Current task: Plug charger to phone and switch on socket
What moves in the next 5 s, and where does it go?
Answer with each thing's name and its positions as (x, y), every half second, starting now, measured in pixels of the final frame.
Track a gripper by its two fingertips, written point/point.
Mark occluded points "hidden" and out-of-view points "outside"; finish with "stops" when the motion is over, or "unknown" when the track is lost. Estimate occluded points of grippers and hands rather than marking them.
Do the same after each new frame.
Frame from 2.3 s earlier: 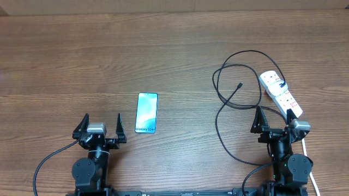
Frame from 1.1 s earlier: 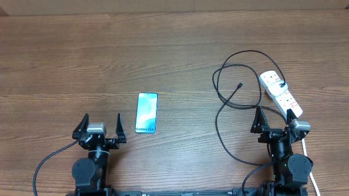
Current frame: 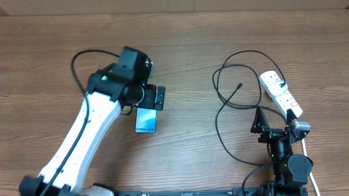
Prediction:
Galaxy smartphone: (147, 113) (147, 113) (147, 113) (150, 112) (161, 113) (184, 113) (189, 108) (188, 105) (188, 105) (188, 98) (187, 89)
robot's left gripper: (133, 98)/(161, 100) (131, 112)/(156, 114) (135, 113)/(159, 114) (137, 116)/(156, 116) (152, 116)/(170, 114) (181, 119)/(193, 110) (184, 115)/(192, 99) (186, 113)/(192, 96) (186, 112)/(192, 95) (184, 106)/(192, 93) (183, 93)/(191, 84)

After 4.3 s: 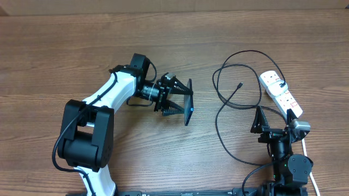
Galaxy smartphone: (189, 102) (187, 93) (187, 84) (188, 79) stops
robot's left gripper: (186, 109)/(192, 93) (183, 100)/(191, 90) (184, 89)/(191, 81) (184, 85)/(192, 77) stops
robot's right gripper: (260, 108)/(287, 110) (260, 108)/(287, 110) (237, 119)/(252, 113) (227, 133)/(236, 120) (233, 132)/(254, 119) (244, 119)/(269, 108) (247, 101)/(276, 88) (205, 121)/(234, 107) (192, 122)/(222, 118) (171, 115)/(198, 110) (175, 101)/(201, 97)

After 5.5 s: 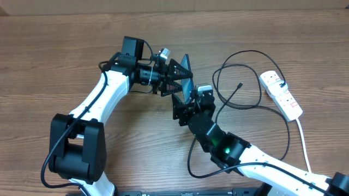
Galaxy smartphone: (187, 81) (187, 81) (187, 80) (186, 79) (184, 78) (191, 79) (231, 85) (210, 89) (184, 92) (177, 96) (172, 100)
robot's left gripper: (184, 87)/(192, 75) (184, 87)/(192, 75) (183, 87)/(191, 75) (183, 86)/(190, 74) (182, 88)/(191, 72) (182, 79)/(189, 65) (150, 70)/(151, 57) (113, 103)/(129, 93) (135, 102)/(144, 88) (163, 104)/(169, 87) (166, 102)/(168, 90)
robot's right gripper: (175, 95)/(196, 91) (176, 92)/(190, 89) (182, 89)/(189, 88) (187, 88)/(188, 87) (186, 88)/(186, 88) (190, 84)/(190, 84) (235, 95)/(235, 95) (210, 95)/(210, 95) (187, 96)/(187, 96) (181, 101)/(181, 101) (176, 105)/(176, 105)

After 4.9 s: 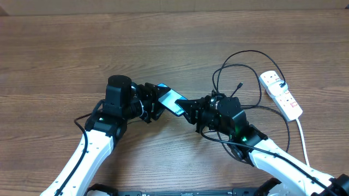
Galaxy smartphone: (172, 100) (171, 101) (169, 102) (156, 101) (162, 102) (168, 103) (169, 103) (169, 103) (168, 100) (165, 92) (164, 85)
black charger cable: (248, 101) (248, 101) (248, 101) (248, 101) (248, 101) (248, 101) (248, 101) (248, 101) (248, 101) (245, 106) (238, 112)
robot's left gripper: (166, 103)/(168, 89) (167, 100)/(167, 96) (167, 99)/(167, 98) (146, 102)/(147, 101) (168, 97)/(168, 96) (170, 100)/(170, 100) (170, 100)/(170, 100) (170, 100)/(170, 100) (170, 100)/(170, 99) (165, 89)/(165, 88) (164, 80)/(164, 80)
robot's right gripper: (177, 104)/(177, 104) (176, 105)/(176, 105) (177, 105)/(176, 113) (195, 99)/(203, 108) (231, 80)/(243, 90) (226, 80)/(235, 85) (229, 89)/(238, 94) (232, 93)/(235, 94) (233, 91)/(233, 91) (213, 115)/(213, 115) (183, 142)/(183, 142)

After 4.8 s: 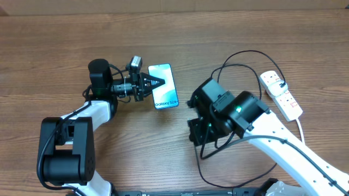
black charger cable: (241, 112) (233, 113) (233, 113) stops
robot's right gripper: (193, 138)/(193, 138) (178, 140)/(178, 140) (173, 136)/(173, 136) (175, 132)/(175, 132) (174, 132)/(175, 132) (173, 130)/(173, 130) stops

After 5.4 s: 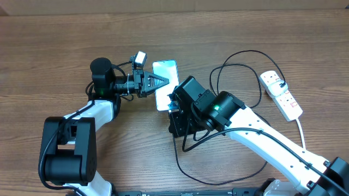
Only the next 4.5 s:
Galaxy smartphone: (166, 85) (166, 85) (166, 84) (166, 85) (164, 82) (166, 81) (167, 81) (166, 80) (165, 78) (166, 77)
robot's left gripper: (169, 82)/(169, 82) (169, 81)/(169, 81) (169, 81)/(169, 81) (169, 82)/(169, 81) (167, 78)/(167, 78) (170, 80)/(170, 80) (170, 78)/(170, 78) (170, 78)/(170, 78) (167, 75)/(167, 75) (170, 75)/(170, 75)
robot's right gripper: (172, 130)/(172, 130) (171, 128)/(171, 128) (170, 123)/(170, 123) (170, 122)/(170, 122) (169, 116)/(170, 116) (183, 130)/(192, 129) (165, 123)/(179, 119) (172, 118)/(174, 117) (169, 112)/(170, 112) (169, 112)/(169, 112)

